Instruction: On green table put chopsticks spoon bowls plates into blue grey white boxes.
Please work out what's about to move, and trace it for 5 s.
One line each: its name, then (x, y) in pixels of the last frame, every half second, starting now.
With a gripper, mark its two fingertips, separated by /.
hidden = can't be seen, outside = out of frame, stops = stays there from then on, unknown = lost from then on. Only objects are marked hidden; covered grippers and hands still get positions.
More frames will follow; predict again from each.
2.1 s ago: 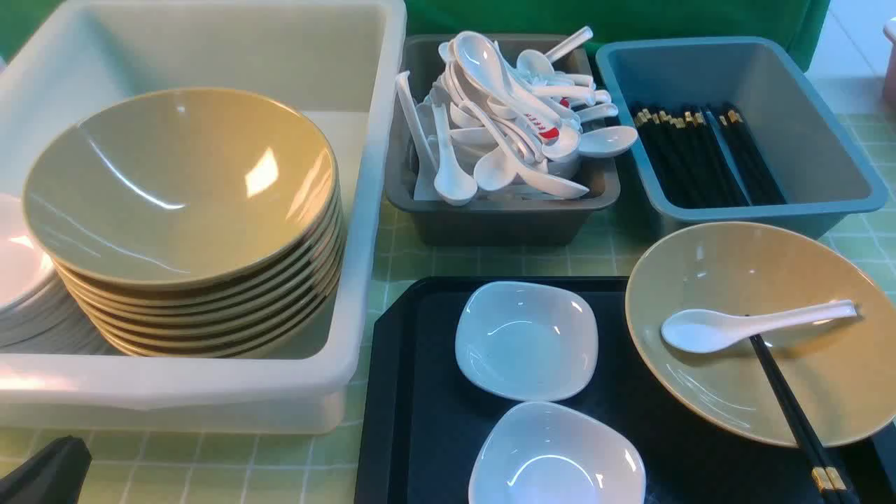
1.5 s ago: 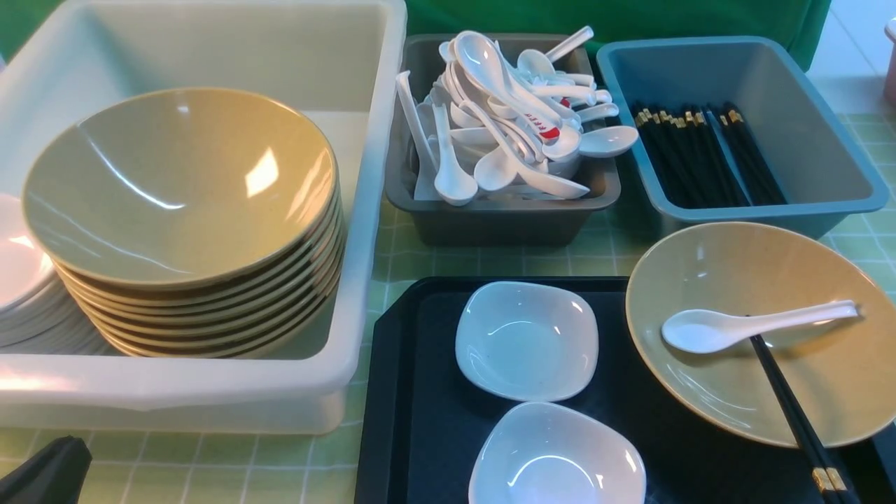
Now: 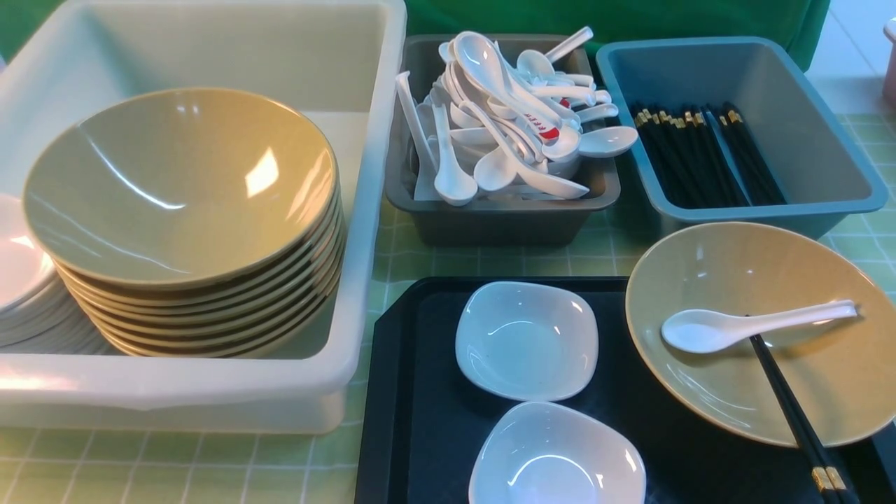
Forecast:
white soup spoon: (749, 325) (749, 325) (749, 325) (749, 325) (752, 328) (685, 191) (556, 41) (545, 47) (551, 59) stops
robot's left gripper: outside outside (297, 308)/(297, 308) (339, 328)/(339, 328) (340, 329)/(340, 329) (325, 275)/(325, 275) (316, 250)/(316, 250) (316, 250)/(316, 250) (323, 268)/(323, 269) (342, 317)/(342, 317) (347, 300)/(347, 300)
robot's right gripper: outside outside (841, 234)/(862, 212) (793, 296)/(792, 263) (778, 297)/(777, 282) (715, 152)/(721, 139) outside outside outside outside (763, 337)/(814, 341)

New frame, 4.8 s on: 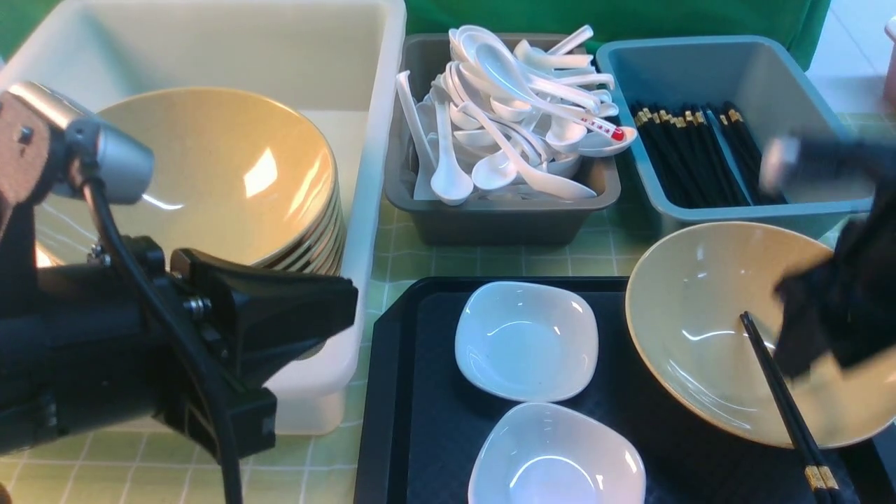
pair of black chopsticks: (791, 412) (791, 412) (818, 319) (787, 90) (722, 120) (686, 144) (672, 154) stops
large tan bowl: (767, 333) (767, 333) (767, 333) (767, 333) (767, 333) (767, 333) (767, 333) (767, 333) (771, 350) (751, 317) (482, 103)
robot's left gripper: (345, 303)/(345, 303) (354, 297)/(354, 297) (360, 292)/(360, 292) (451, 253)/(451, 253) (482, 232)/(482, 232) (482, 242)/(482, 242) (539, 314)/(565, 318) (596, 288)/(650, 289) (646, 302)/(655, 302) (631, 271)/(632, 271) (355, 48)/(356, 47)
robot's right gripper: (787, 307)/(840, 307) (747, 351)/(788, 354) (779, 232)/(784, 233) (803, 11)/(807, 12) (742, 78)/(751, 81) outside outside outside outside outside (828, 143)/(829, 140)

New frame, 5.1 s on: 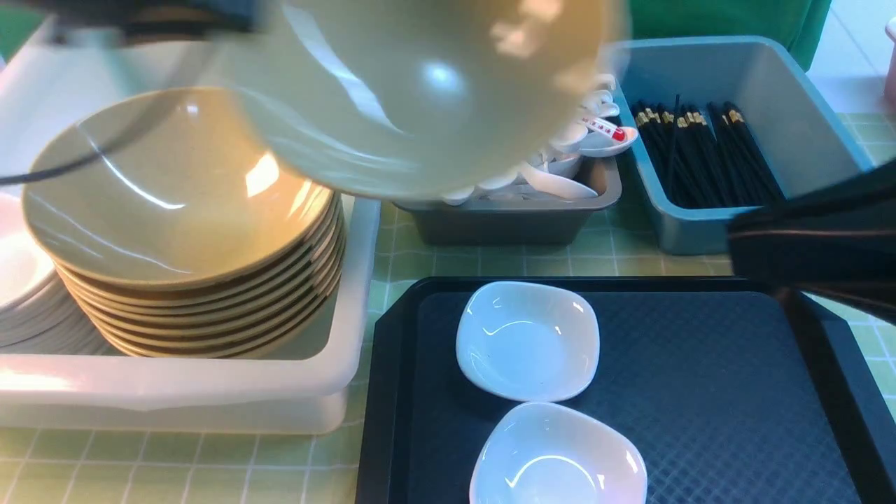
large tan bowl: (417, 53) (144, 108) (165, 156) (174, 175) stops
small white square dish: (526, 340) (526, 340) (526, 340) (526, 340) (526, 340) (514, 335) (514, 335) (555, 335) (659, 336) (704, 396) (707, 399)
robot's left gripper: (243, 31)/(245, 29) (1, 160)/(3, 158) (22, 225)/(35, 214) outside/(55, 155) (293, 237)/(350, 258) (321, 233)/(372, 250) (321, 232)/(372, 249) (321, 232)/(372, 249) (321, 235)/(371, 253) (424, 272)/(466, 282) (501, 274)/(560, 293)
robot's right gripper: (796, 134)/(797, 132) (742, 144)/(744, 141) (742, 134)/(745, 130) (665, 219)/(688, 215) (612, 302)/(637, 307) (601, 297)/(625, 306) (601, 290)/(624, 299) (599, 295)/(607, 298) (757, 286)/(762, 289) (814, 368)/(822, 372) (810, 372)/(867, 384)

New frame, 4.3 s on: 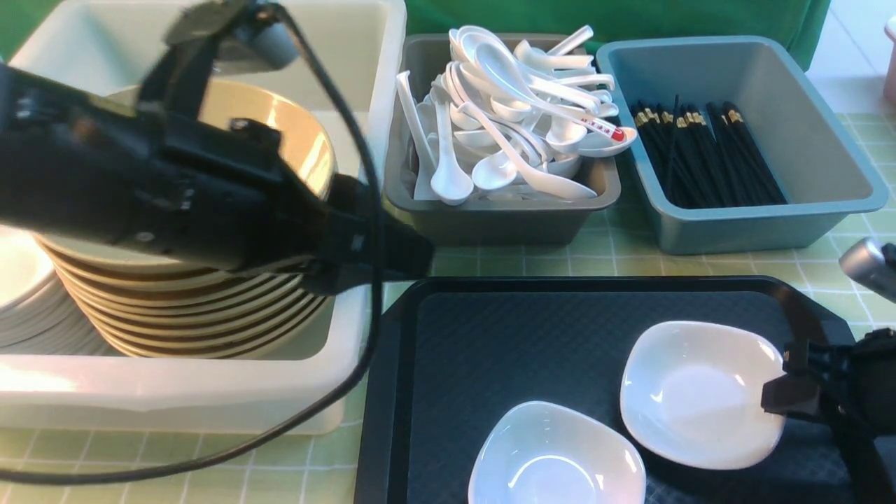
small white square dish: (703, 395) (706, 398) (709, 401) (713, 405) (681, 268) (532, 135) (31, 28) (7, 249) stops
robot's left gripper: (371, 246)/(417, 262) (442, 273)/(489, 284) (590, 334)/(651, 355) (629, 367)/(678, 387) (673, 383)/(675, 384) (478, 41)/(480, 41) outside outside outside outside (219, 211)/(285, 217)
robot's right gripper: (811, 365)/(817, 368) (803, 384)/(841, 395) (867, 301)/outside (878, 319)/outside (857, 324)/outside (864, 36)/(867, 32) (419, 128)/(420, 125) (396, 94)/(398, 91) (395, 81)/(398, 76) (404, 101)/(408, 95) (605, 110)/(610, 102)

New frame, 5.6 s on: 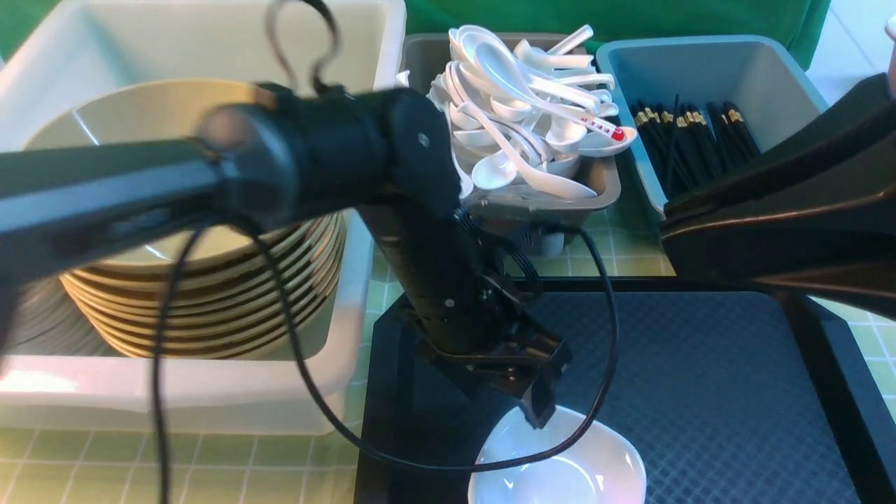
small white square dish: (557, 469) (557, 469) (373, 394) (190, 319) (6, 244) stops
robot's left gripper: (493, 395)/(540, 416) (508, 442)/(540, 457) (522, 378)/(523, 378) (43, 52)/(45, 51) outside outside outside (108, 190)/(139, 191) (127, 464)/(127, 464) (93, 468)/(93, 468) (29, 378)/(29, 378)
robot's right gripper: (720, 95)/(725, 82) (709, 129)/(716, 114) (709, 117)/(716, 100) (555, 26)/(561, 13) (393, 107)/(394, 104) (391, 100)/(393, 97) (497, 70)/(500, 67) (869, 40)/(874, 38) outside outside outside

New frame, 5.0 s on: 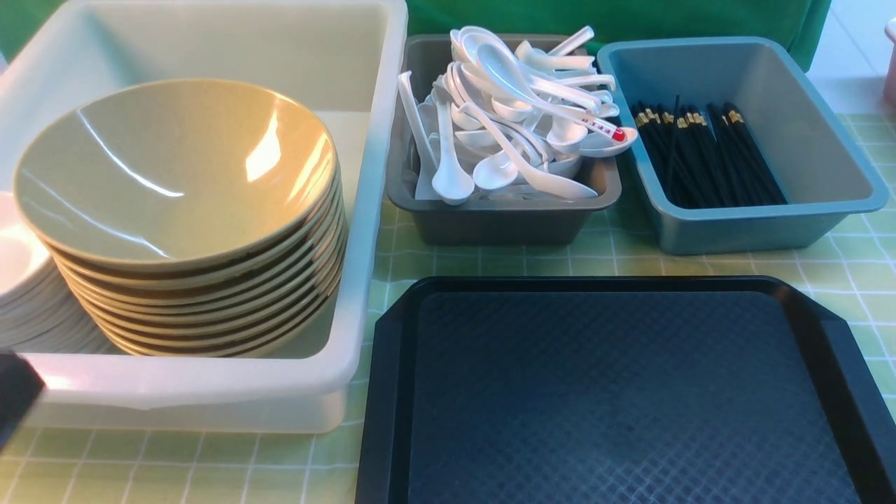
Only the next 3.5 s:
robot's left gripper: (29, 378)/(29, 378) (59, 453)/(60, 453) (70, 464)/(70, 464) stops

